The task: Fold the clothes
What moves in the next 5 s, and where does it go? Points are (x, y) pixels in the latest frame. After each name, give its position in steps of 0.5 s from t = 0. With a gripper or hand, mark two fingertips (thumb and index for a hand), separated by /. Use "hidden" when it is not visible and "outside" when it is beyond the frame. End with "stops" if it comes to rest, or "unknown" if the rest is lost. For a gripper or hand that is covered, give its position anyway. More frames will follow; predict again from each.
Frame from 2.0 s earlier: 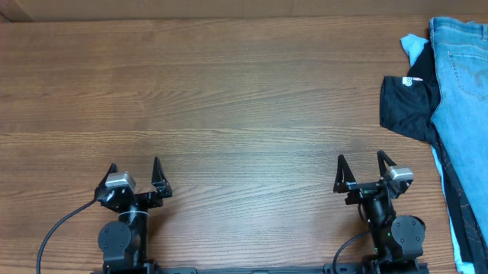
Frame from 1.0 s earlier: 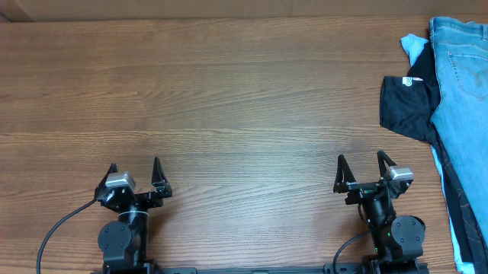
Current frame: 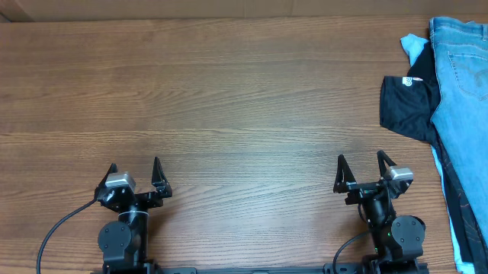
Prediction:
human hand: outside outside outside outside outside (424, 244)/(447, 218) (464, 257)/(466, 225) outside outside (453, 239)/(468, 225) (454, 244)/(475, 229)

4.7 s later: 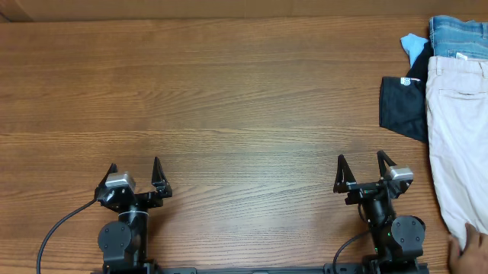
beige shorts: (461, 148) (461, 158) (461, 164) (461, 164) (462, 162) (462, 162) (462, 164) (460, 164) stops
human hand: (453, 239)/(468, 225) (455, 247)/(480, 232) (456, 251)/(486, 236) outside outside (454, 163)/(467, 140) (435, 154)/(448, 140) (427, 139)/(440, 124) (416, 131)/(431, 109) (416, 135)/(427, 104) outside

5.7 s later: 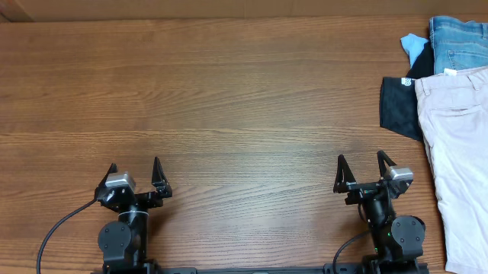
robot's right gripper: (341, 156)/(378, 152) (341, 156)/(378, 152) (340, 156)/(378, 152) (341, 156)/(378, 152) (340, 156)/(378, 152) (341, 156)/(378, 152) (341, 156)/(378, 152) (342, 155)/(380, 151) (348, 155)/(391, 141) (389, 79)/(448, 80) (394, 67)/(438, 61)

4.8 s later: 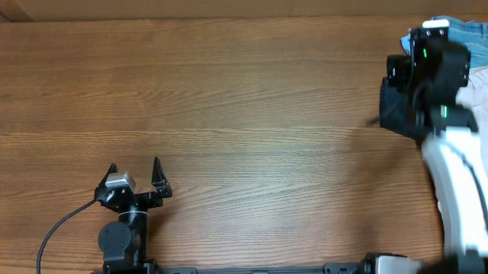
beige shorts: (458, 163) (458, 163) (458, 163) (458, 163) (459, 163) (459, 163) (460, 160) (443, 144) (386, 127) (301, 125) (261, 139)
robot's right gripper: (401, 60)/(450, 56) (401, 82)/(441, 75) (404, 104)/(440, 96) (429, 114)/(463, 113) (430, 107)/(451, 108) (429, 102)/(440, 103) (437, 98)/(438, 99) (424, 66)/(425, 67) (312, 59)/(313, 59) (214, 103)/(215, 103) (169, 129)/(180, 126)

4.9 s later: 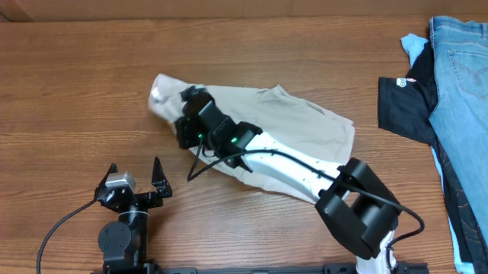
beige shorts: (263, 139) (251, 139) (251, 139) (251, 139) (251, 139) (251, 139) (251, 139) (251, 139) (250, 138) (238, 132) (219, 124)
robot's left gripper: (116, 165)/(155, 158) (116, 165)/(155, 158) (116, 165)/(155, 158) (116, 165)/(155, 158) (112, 149)/(158, 151) (134, 103)/(177, 114) (161, 93)/(191, 99) (187, 107)/(187, 107) (189, 116)/(189, 116) (174, 112)/(174, 112) (149, 115)/(150, 114)
robot's right gripper: (175, 125)/(182, 124) (213, 90)/(235, 87) (288, 101)/(295, 103) (273, 83)/(302, 91) (271, 82)/(301, 91) (270, 82)/(301, 91) (298, 113)/(310, 118) (300, 127)/(303, 128) (301, 135)/(303, 136) (295, 122)/(296, 122) (293, 102)/(294, 103)

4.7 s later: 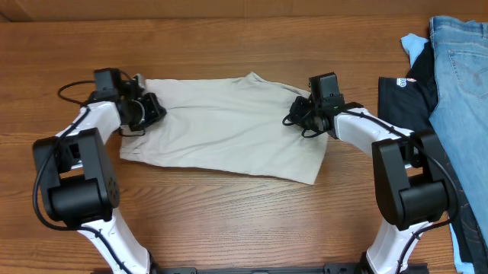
beige shorts: (227, 126) (213, 123) (204, 124) (204, 124) (204, 124) (204, 123) (204, 121) (204, 121) (204, 121) (205, 120) (209, 120)
robot's left gripper: (163, 112)/(163, 112) (148, 114)/(148, 114) (128, 122)/(128, 121) (133, 140)/(133, 140) (136, 147)/(137, 147) (131, 137)/(131, 137) (105, 117)/(115, 112) (74, 134)/(96, 120) (93, 135)/(111, 122) (106, 127)/(120, 117) (124, 121)/(125, 121)
robot's right gripper: (292, 114)/(293, 115) (295, 100)/(295, 100) (293, 86)/(301, 88) (267, 117)/(270, 118) (275, 140)/(275, 140) (288, 133)/(288, 133) (311, 95)/(334, 106) (318, 92)/(350, 107) (318, 93)/(350, 107) (317, 92)/(348, 107) (314, 92)/(344, 106)

